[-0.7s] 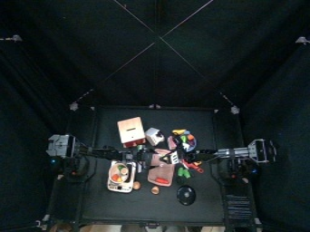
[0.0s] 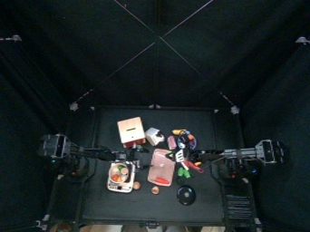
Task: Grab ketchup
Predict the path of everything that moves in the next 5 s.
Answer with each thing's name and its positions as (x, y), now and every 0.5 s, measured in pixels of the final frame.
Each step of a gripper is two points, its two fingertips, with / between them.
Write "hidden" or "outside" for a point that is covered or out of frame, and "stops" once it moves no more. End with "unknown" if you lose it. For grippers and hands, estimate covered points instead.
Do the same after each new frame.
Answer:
green and white toy vegetable: (171, 155) (176, 151) (181, 147) (184, 144) (184, 143) stops
robot's left gripper: (153, 155)/(152, 167) (150, 157)/(149, 169) (149, 158)/(148, 170) (149, 158)/(148, 170) (149, 158)/(148, 170) (149, 158)/(148, 170) (148, 158)/(147, 170) (148, 159)/(147, 171) (147, 161)/(146, 173) stops
robot's right gripper: (165, 157)/(170, 154) (178, 146)/(185, 144) (184, 136)/(192, 136) (185, 138)/(193, 138) (183, 141)/(191, 140) (184, 139)/(193, 138) (185, 140)/(195, 138) (182, 152)/(190, 148) (171, 174)/(176, 164) (164, 186)/(168, 176) (163, 187)/(166, 176)

